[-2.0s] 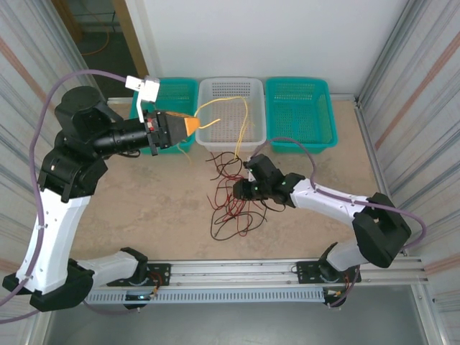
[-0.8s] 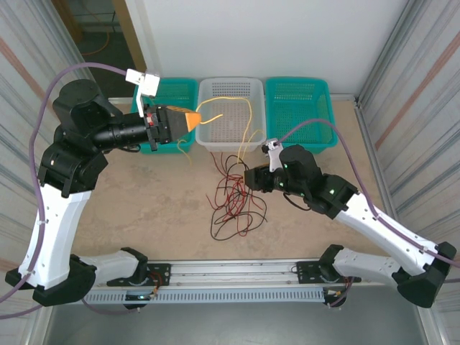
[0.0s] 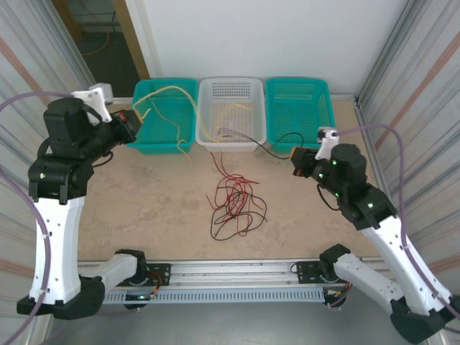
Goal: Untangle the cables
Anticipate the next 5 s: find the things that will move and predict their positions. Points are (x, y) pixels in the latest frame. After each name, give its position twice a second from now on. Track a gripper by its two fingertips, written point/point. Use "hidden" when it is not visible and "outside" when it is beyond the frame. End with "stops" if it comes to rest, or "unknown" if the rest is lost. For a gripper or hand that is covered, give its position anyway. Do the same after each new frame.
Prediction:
yellow cable: (188, 108) (126, 104) (122, 83) (140, 75) (151, 94) (164, 109) (167, 116) (167, 120) stops
black cable: (273, 146) (309, 129) (331, 133) (316, 136) (309, 138) (305, 139) (303, 115) (303, 93) (302, 102) (287, 122) (287, 122)
robot's left gripper: (139, 115)/(140, 115) (105, 114)/(105, 113) (94, 80)/(95, 80) (120, 71)/(121, 71) (135, 84)/(136, 83) (144, 94)/(146, 89) (145, 113)/(155, 101) (190, 142)/(204, 142) (198, 171)/(212, 174) (209, 185)/(220, 190) (221, 198)/(231, 203)
robot's right gripper: (292, 149)/(293, 149) (329, 134)/(330, 134) (332, 132)/(333, 133) (319, 135)/(320, 135) (319, 135)/(319, 135) (317, 136)/(318, 136) (318, 113)/(318, 113) (314, 80)/(314, 80) (309, 87)/(317, 92) (286, 119)/(299, 124) (265, 158)/(279, 159)

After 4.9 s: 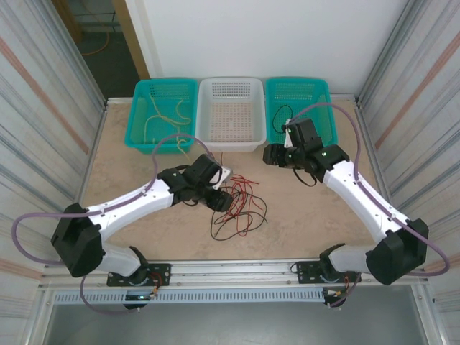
red cable: (231, 188) (231, 188) (231, 185) (229, 172) (224, 145) (225, 115) (229, 86) (230, 68) (231, 116) (231, 134) (231, 134)
red cable: (236, 208) (236, 208) (245, 207) (245, 209) (244, 212) stops
robot's left gripper: (219, 198)/(230, 204) (231, 197)/(232, 197) (236, 160)/(237, 160) (216, 122)/(217, 123) (195, 87)/(196, 88) (191, 51)/(192, 51) (199, 18)/(200, 17) (202, 22)/(202, 21) (208, 75)/(224, 65) (205, 94)/(227, 92) (216, 111)/(228, 115)
robot's right gripper: (267, 154)/(281, 156) (255, 166)/(268, 167) (237, 172)/(250, 174) (241, 186)/(253, 188) (244, 193)/(255, 195) (257, 177)/(270, 179) (261, 176)/(274, 178) (272, 166)/(292, 170) (276, 164)/(294, 169) (269, 166)/(287, 170) (261, 163)/(276, 166)

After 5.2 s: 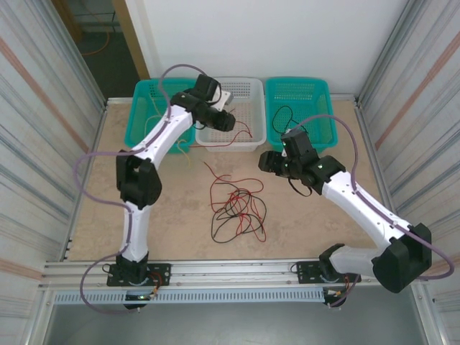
red cable: (231, 134) (231, 134) (231, 131) (228, 112) (229, 105) (233, 111) (232, 115) stops
red cable: (244, 213) (244, 213) (244, 213) (244, 213) (244, 213) (244, 213) (244, 213) (244, 213) (239, 206) (244, 185) (245, 162)
robot's left gripper: (223, 123)/(232, 126) (230, 132)/(240, 135) (235, 137)/(237, 138) (232, 103)/(233, 103) (240, 98)/(240, 98) (232, 108)/(245, 103) (216, 102)/(228, 103) (209, 175)/(216, 176) (220, 178)/(226, 180) (235, 180)/(243, 186) (236, 180)/(244, 185)
robot's right gripper: (263, 162)/(278, 165) (265, 166)/(280, 169) (271, 165)/(286, 169) (270, 168)/(284, 172) (266, 170)/(280, 174) (266, 173)/(280, 176) (253, 194)/(268, 194) (240, 203)/(253, 201) (246, 193)/(246, 193) (252, 169)/(252, 169) (263, 142)/(264, 142)

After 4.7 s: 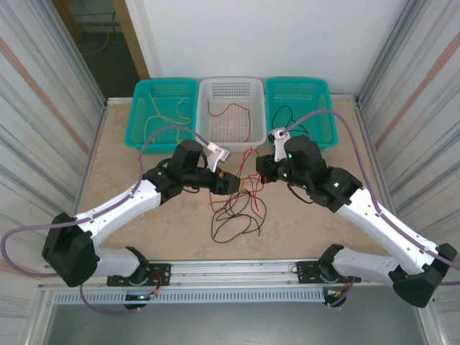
red cable: (247, 176) (244, 152) (241, 128) (239, 104) (233, 109) (231, 123) stops
black cable: (231, 203) (231, 203) (231, 203) (231, 203) (231, 203) (231, 203) (231, 203) (231, 203) (232, 202) (234, 201) (233, 188)
robot's left gripper: (235, 179)/(243, 185) (237, 182)/(242, 185) (227, 180)/(234, 186) (198, 181)/(213, 186) (178, 183)/(196, 184) (186, 189)/(201, 190) (206, 205)/(218, 207) (217, 209)/(225, 212) (225, 212)/(232, 216) (228, 211)/(228, 211) (234, 186)/(234, 186)
robot's right gripper: (256, 159)/(257, 159) (265, 132)/(265, 132) (260, 115)/(261, 115) (252, 89)/(253, 89) (238, 74)/(244, 75) (241, 97)/(250, 98) (255, 149)/(264, 149) (261, 174)/(271, 175) (261, 173)/(271, 175) (262, 172)/(272, 173) (249, 163)/(260, 164)

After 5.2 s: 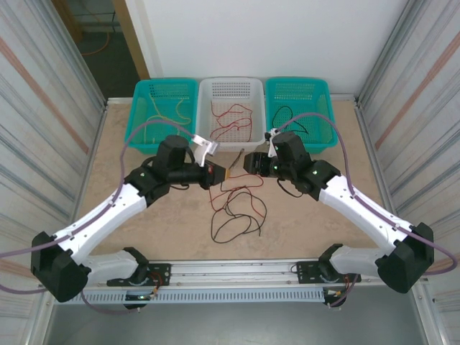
black cable: (231, 180) (233, 141) (236, 133) (234, 132) (232, 137) (242, 146) (282, 109) (294, 109) (296, 117) stops
robot's left gripper: (230, 173)/(230, 174) (227, 137)/(227, 138) (226, 130)/(227, 130) (227, 122)/(227, 122) (230, 123)/(231, 124) (217, 120)/(225, 124) (201, 137)/(211, 140) (192, 164)/(205, 165) (200, 173)/(213, 174) (205, 194)/(217, 195) (194, 194)/(205, 192)
robot's right gripper: (246, 161)/(258, 162) (244, 161)/(258, 160) (242, 149)/(257, 146) (231, 155)/(246, 145) (222, 148)/(227, 145) (240, 134)/(240, 134) (292, 79)/(293, 80) (300, 89)/(312, 94) (285, 109)/(299, 114) (249, 192)/(262, 192) (226, 207)/(238, 204)

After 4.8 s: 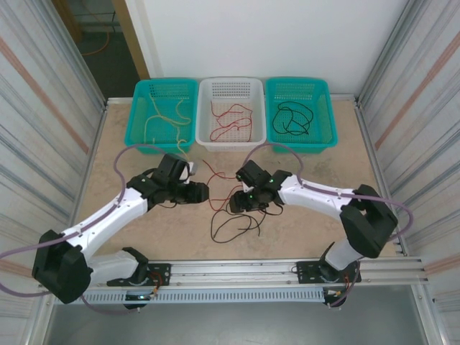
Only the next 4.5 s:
black cable: (249, 212) (248, 203) (248, 194) (248, 185) (249, 167) (263, 148) (287, 130) (299, 121) (295, 123) (292, 125)
robot's left gripper: (197, 196)/(208, 195) (194, 192)/(205, 191) (196, 192)/(207, 190) (208, 186)/(220, 187) (220, 184)/(231, 187) (223, 183)/(233, 187) (220, 186)/(231, 190) (211, 196)/(222, 199) (207, 206)/(219, 209) (230, 184)/(239, 189)
robot's right gripper: (234, 207)/(246, 205) (224, 208)/(232, 206) (230, 198)/(230, 198) (230, 172)/(230, 172) (231, 153)/(231, 153) (242, 142)/(242, 142) (280, 108)/(281, 108) (291, 94)/(292, 95) (290, 95)/(302, 101) (284, 127)/(293, 130)

